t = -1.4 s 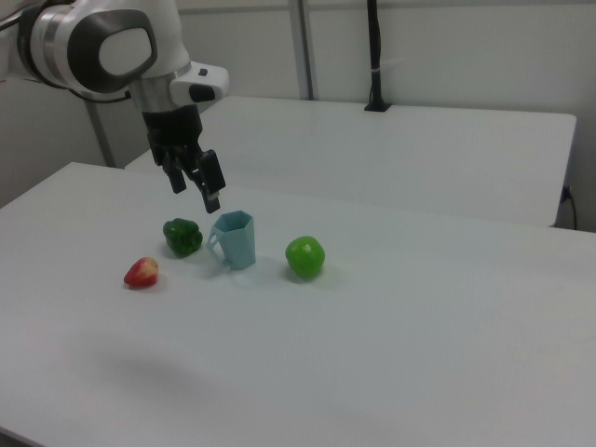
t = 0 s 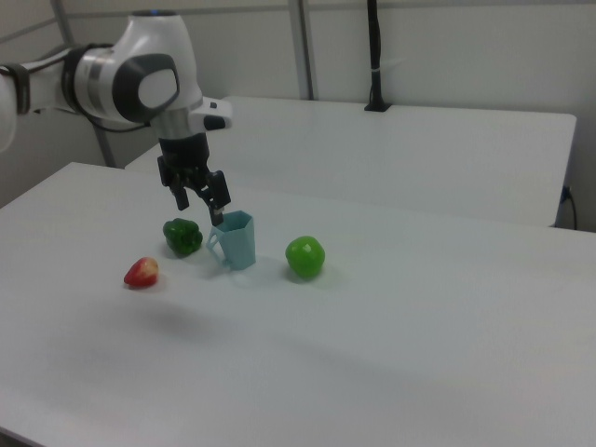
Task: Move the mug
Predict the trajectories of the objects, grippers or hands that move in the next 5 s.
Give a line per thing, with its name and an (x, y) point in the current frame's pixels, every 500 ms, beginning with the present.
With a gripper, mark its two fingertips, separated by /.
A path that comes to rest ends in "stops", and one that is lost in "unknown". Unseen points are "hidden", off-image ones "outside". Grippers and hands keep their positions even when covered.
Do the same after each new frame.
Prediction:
light blue mug: (234, 240) (234, 240) (234, 240) (234, 240) (235, 240) (235, 240) (234, 228) (223, 219) (197, 239) (200, 293) (200, 301)
gripper: (218, 223)/(186, 209) (211, 244)/(189, 227) (213, 254)/(195, 235) (217, 262)/(203, 243) (220, 259)/(208, 245) (219, 255)/(213, 248) (221, 249)/(216, 244) (208, 230)/(202, 225) (181, 256)/(174, 252) (183, 309)/(175, 305) (185, 319)/(175, 314)

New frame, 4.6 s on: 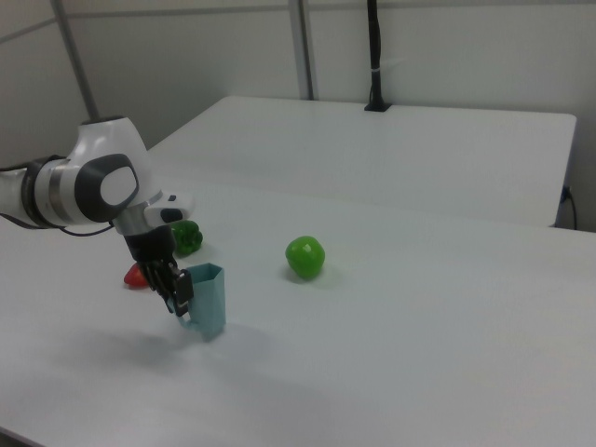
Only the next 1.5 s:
gripper: (184, 313)/(177, 309) (187, 320)/(173, 313) (205, 281)/(180, 268) (219, 214)/(190, 198)

